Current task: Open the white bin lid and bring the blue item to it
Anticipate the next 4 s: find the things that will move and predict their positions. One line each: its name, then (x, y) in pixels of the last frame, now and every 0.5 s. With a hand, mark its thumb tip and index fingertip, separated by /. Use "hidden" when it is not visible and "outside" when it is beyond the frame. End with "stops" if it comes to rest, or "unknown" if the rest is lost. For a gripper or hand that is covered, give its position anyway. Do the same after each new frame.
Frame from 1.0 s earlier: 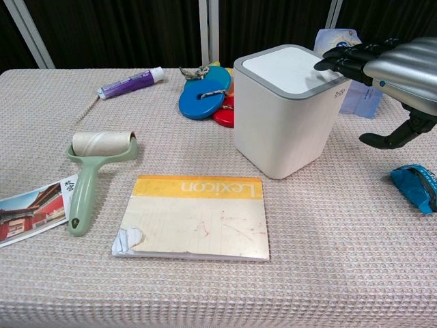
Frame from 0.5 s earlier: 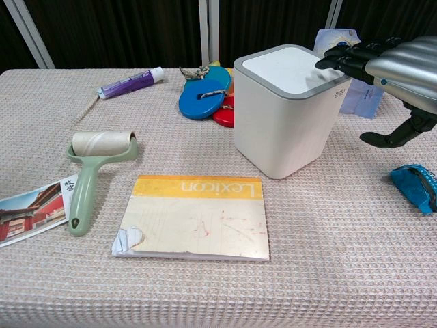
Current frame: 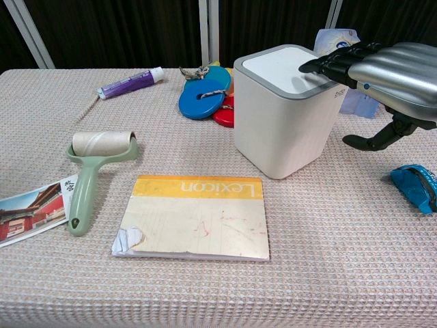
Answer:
white bin lid: (291, 70) (291, 71) (272, 33) stops
blue snack wrapper: (417, 188) (417, 188) (417, 188) (417, 188) (417, 188) (416, 189) (428, 171) (402, 52) (331, 53)
five-fingered robot hand: (343, 139)/(299, 69) (339, 143)/(298, 74) (390, 105)/(367, 15) (418, 117)/(436, 44) (436, 202)/(397, 154) (423, 206)/(399, 171) (434, 188)/(414, 156) (403, 69)/(389, 33) (329, 50)/(336, 1)

